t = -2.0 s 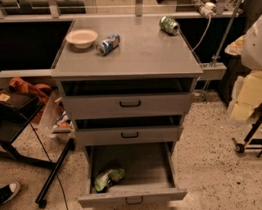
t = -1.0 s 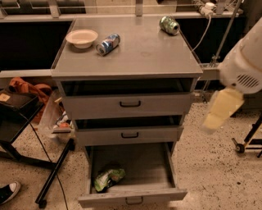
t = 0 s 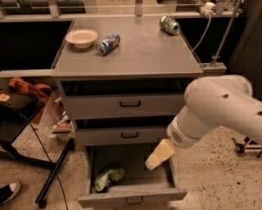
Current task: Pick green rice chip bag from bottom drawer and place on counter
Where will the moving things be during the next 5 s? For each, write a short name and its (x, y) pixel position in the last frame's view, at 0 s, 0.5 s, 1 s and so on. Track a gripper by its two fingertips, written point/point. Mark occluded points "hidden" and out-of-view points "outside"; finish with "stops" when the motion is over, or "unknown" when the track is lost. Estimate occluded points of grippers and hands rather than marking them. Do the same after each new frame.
robot gripper with yellow fingers: (149, 167)/(161, 154) (147, 165)/(162, 153) (143, 163)/(161, 151) (128, 162)/(162, 152) (116, 161)/(163, 159) (113, 160)/(157, 166) (113, 158)/(156, 167) (112, 157)/(149, 172) (110, 158)/(142, 178) (106, 159)/(136, 179) (103, 159)/(131, 181)

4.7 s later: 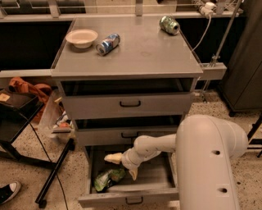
green rice chip bag: (109, 179) (109, 179) (109, 179) (109, 179) (109, 179) (109, 179) (108, 179) (108, 180) (109, 180) (112, 181) (115, 182)
robot gripper with yellow fingers: (105, 159)/(135, 180) (102, 160)/(129, 181) (98, 162)/(123, 184) (93, 164)/(118, 186) (90, 164)/(113, 187) (93, 164)/(115, 187) (97, 164)/(117, 187) (102, 169)/(116, 185) (107, 174)/(113, 183) (111, 174)/(117, 182) (115, 174)/(122, 181)

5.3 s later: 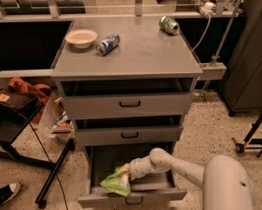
green rice chip bag: (117, 180) (122, 175) (126, 167) (127, 165) (129, 159) (133, 140) (137, 121) (141, 103) (140, 96) (140, 89) (142, 69)
robot gripper with yellow fingers: (117, 173)/(124, 180) (121, 170)/(126, 175) (124, 163)/(129, 167) (125, 161)/(130, 165) (126, 155)/(131, 159) (131, 136)/(135, 140) (135, 117)/(139, 121) (137, 98)/(142, 103) (137, 91)/(141, 97) (137, 84)/(141, 90) (138, 65)/(142, 72)

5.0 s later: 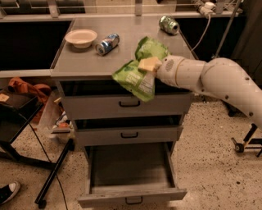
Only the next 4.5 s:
green rice chip bag: (142, 69) (141, 46) (138, 34) (135, 29) (134, 32) (138, 40) (142, 40) stops
robot gripper with yellow fingers: (138, 65)/(142, 72) (138, 42)/(142, 49) (137, 29)/(141, 37) (135, 24)/(140, 32) (133, 25)/(139, 34) (133, 24)/(145, 39) (128, 14)/(158, 48) (128, 16)/(158, 50) (139, 18)/(167, 52) (150, 19)/(176, 55)

